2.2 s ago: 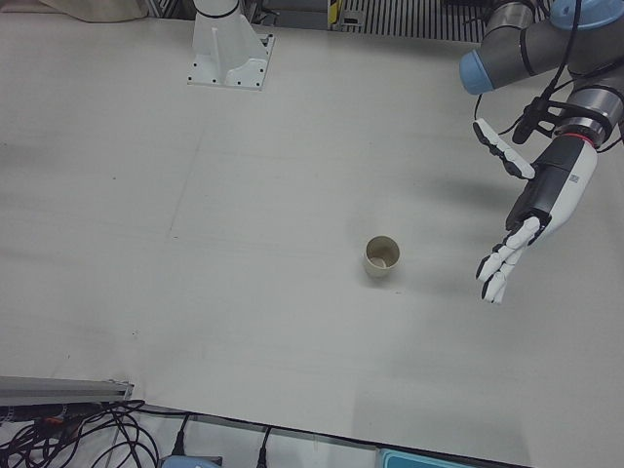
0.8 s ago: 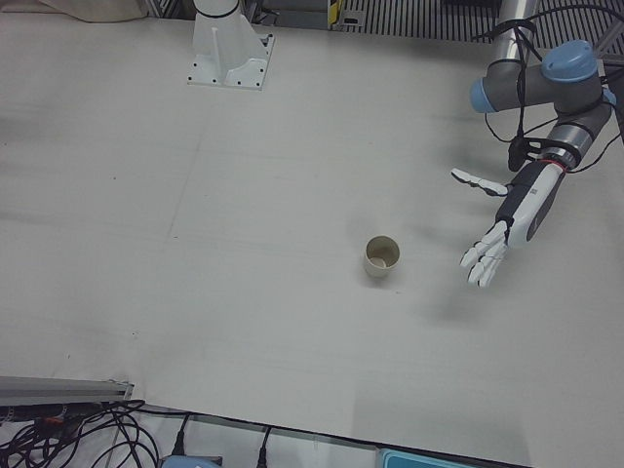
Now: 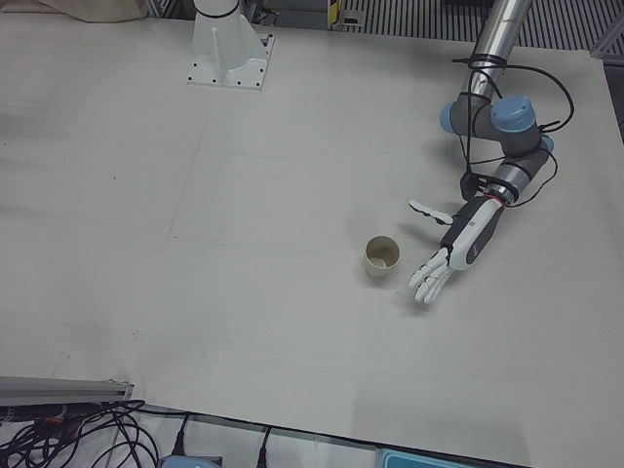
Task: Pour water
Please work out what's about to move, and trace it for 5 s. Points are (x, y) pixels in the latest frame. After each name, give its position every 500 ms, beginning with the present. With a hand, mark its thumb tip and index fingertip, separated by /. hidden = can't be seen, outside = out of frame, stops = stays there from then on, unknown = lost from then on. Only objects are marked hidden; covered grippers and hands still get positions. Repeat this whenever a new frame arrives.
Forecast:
right robot hand: (410, 203)/(410, 285) (395, 211)/(394, 292) (380, 220)/(378, 300) (376, 222)/(373, 290) (373, 225)/(368, 278) (370, 227)/(363, 267) (372, 233)/(364, 268) (375, 239)/(365, 269) (374, 240)/(363, 268) stops

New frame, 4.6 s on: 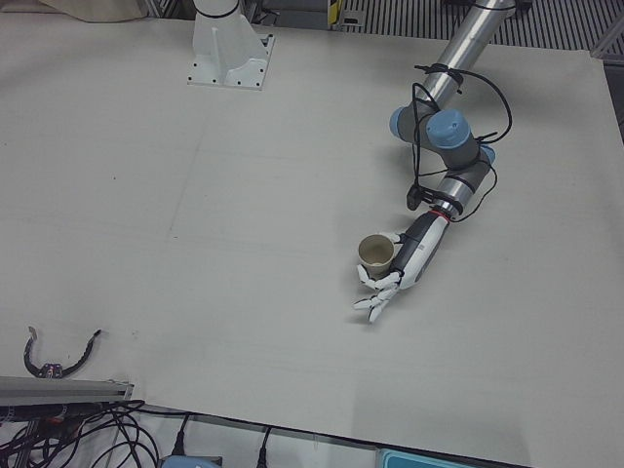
beige cup: (376, 254) (377, 255) (378, 255) (387, 253) (396, 250) (394, 248) (325, 226) (228, 198) (131, 169) (99, 165) (97, 170)
right robot hand: (371, 237)/(359, 265) (371, 237)/(360, 266) (371, 238)/(362, 266) (378, 236)/(371, 264) (384, 234)/(379, 261) (383, 232)/(376, 259) (317, 212)/(307, 239) (223, 184)/(210, 211) (129, 157)/(114, 183) (98, 151)/(82, 179) (98, 154)/(79, 185)

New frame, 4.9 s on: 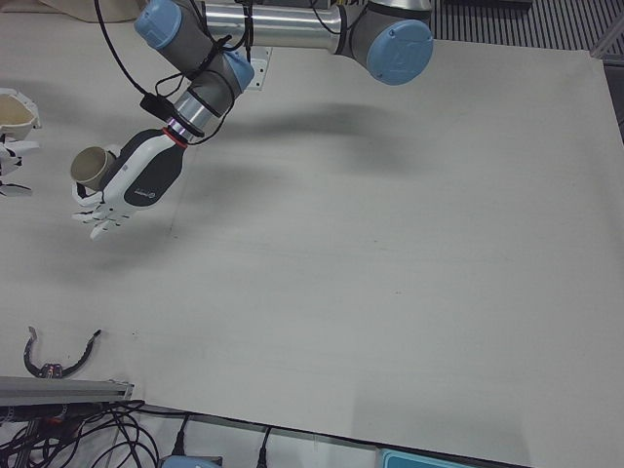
beige cup: (94, 170) (130, 176) (166, 182) (238, 184) (297, 190) (316, 202) (323, 208) (336, 221) (350, 235) (352, 242) (351, 246)
right robot hand: (95, 154)/(76, 184) (131, 158)/(109, 189) (167, 163)/(143, 194) (237, 165)/(215, 193) (294, 170)/(274, 196) (313, 183)/(294, 208) (321, 190)/(301, 215) (334, 204)/(316, 228) (346, 217)/(331, 241) (348, 223)/(332, 251) (346, 224)/(330, 257)

